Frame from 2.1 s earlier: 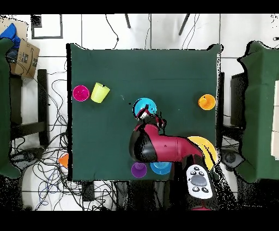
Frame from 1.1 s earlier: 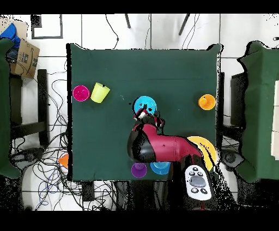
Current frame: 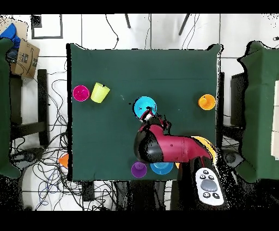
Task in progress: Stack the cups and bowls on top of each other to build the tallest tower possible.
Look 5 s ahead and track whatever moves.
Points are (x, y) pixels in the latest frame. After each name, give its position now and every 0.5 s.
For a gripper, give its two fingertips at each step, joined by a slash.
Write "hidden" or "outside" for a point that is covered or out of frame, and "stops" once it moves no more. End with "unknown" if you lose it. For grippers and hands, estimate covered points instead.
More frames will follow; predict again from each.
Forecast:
gripper: (153, 108)/(160, 113) (155, 111)/(162, 116) (159, 117)/(166, 122) (165, 123)/(172, 128) (168, 126)/(175, 131) (169, 130)/(176, 135) (167, 134)/(174, 139) (167, 137)/(174, 142) (169, 139)/(176, 144) (170, 141)/(177, 146) (167, 150)/(174, 155)

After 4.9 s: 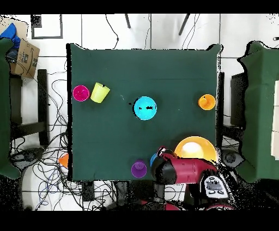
large orange bowl: (195, 156) (192, 153) (192, 148) stops
gripper: (167, 148)/(174, 153) (166, 156)/(173, 160) (173, 157)/(180, 162) (180, 158)/(187, 164) (178, 156)/(186, 161) (171, 147)/(178, 152) (165, 144)/(173, 148) (167, 145)/(175, 149) (171, 146)/(179, 150) stops

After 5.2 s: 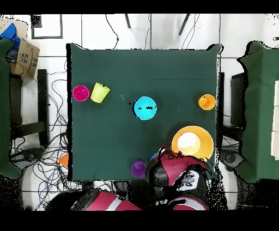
large orange bowl: (192, 146) (192, 146) (193, 146) (194, 146) (195, 146) (195, 147) (197, 150) (198, 150) (198, 150) (195, 152) (191, 153)
gripper: (172, 146)/(179, 150) (170, 143)/(178, 147) (171, 143)/(179, 146) (174, 144)/(181, 148) (174, 146)/(181, 149) (174, 149)/(179, 152) (179, 150)/(179, 150) (180, 148)/(180, 148) (179, 146)/(179, 146) (177, 144)/(177, 144) (174, 145)/(174, 145)

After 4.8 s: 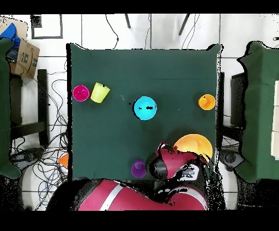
large orange bowl: (193, 153) (189, 153) (187, 150) (186, 153) (184, 151) (181, 152) (179, 152) (180, 149) (180, 142) (177, 133) (171, 122)
gripper: (174, 145)/(174, 145) (172, 142)/(172, 142) (171, 139)/(171, 139) (171, 141)/(171, 141) (168, 139)/(168, 139) (168, 137)/(168, 137) (172, 133)/(172, 133) (173, 131)/(173, 131) (173, 121)/(173, 121) (172, 110)/(172, 110) (165, 99)/(165, 99)

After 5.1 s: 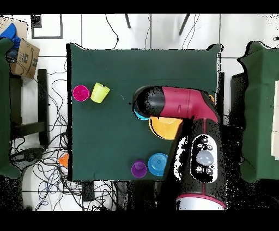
large orange bowl: (170, 119) (165, 117) (163, 121) (163, 123) (162, 119) (157, 117) (152, 115) (148, 112) (148, 112) (152, 115) (153, 117)
gripper: (165, 99)/(165, 99) (158, 96)/(158, 96) (156, 101)/(156, 101) (156, 102)/(156, 102) (154, 100)/(154, 100) (148, 99)/(148, 99) (142, 99)/(142, 99) (140, 95)/(140, 95) (136, 96)/(136, 96) (139, 101)/(139, 101) (140, 102)/(140, 102)

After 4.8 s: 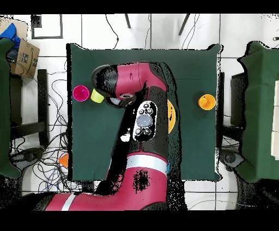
large orange bowl: (153, 116) (153, 118) (154, 118) (154, 117) (152, 116) (150, 114) (150, 112) (151, 110) stops
gripper: (140, 102)/(140, 102) (140, 103)/(140, 103) (142, 103)/(142, 103) (142, 100)/(142, 100) (140, 100)/(140, 100) (138, 97)/(138, 97) (138, 95)/(138, 95) (138, 94)/(138, 94) (135, 93)/(135, 93) (135, 93)/(135, 93) (134, 90)/(140, 95)

